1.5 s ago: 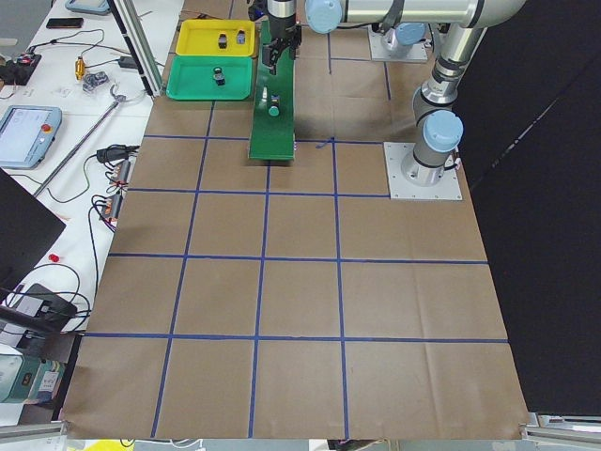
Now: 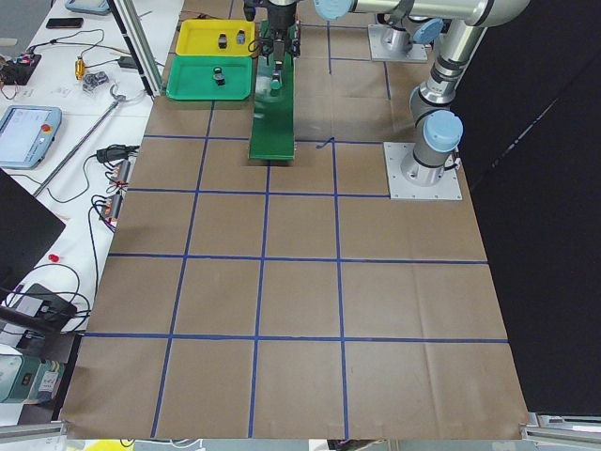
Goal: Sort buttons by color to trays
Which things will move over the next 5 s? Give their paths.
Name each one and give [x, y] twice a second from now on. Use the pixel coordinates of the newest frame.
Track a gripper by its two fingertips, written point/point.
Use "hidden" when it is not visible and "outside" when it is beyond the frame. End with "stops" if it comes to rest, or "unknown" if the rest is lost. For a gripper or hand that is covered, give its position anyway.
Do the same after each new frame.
green push button: [276, 80] [276, 72] [272, 63] [262, 50] [252, 38] [244, 39] [239, 53] [233, 67] [230, 75] stops
robot's right gripper: [292, 67]/[270, 66] [297, 72]/[276, 73] [291, 64]/[273, 64] [281, 56]/[273, 56] [267, 34]/[260, 33] [237, 44]/[229, 42] [235, 64]/[224, 62] [244, 35]/[222, 28] [258, 5]/outside outside outside

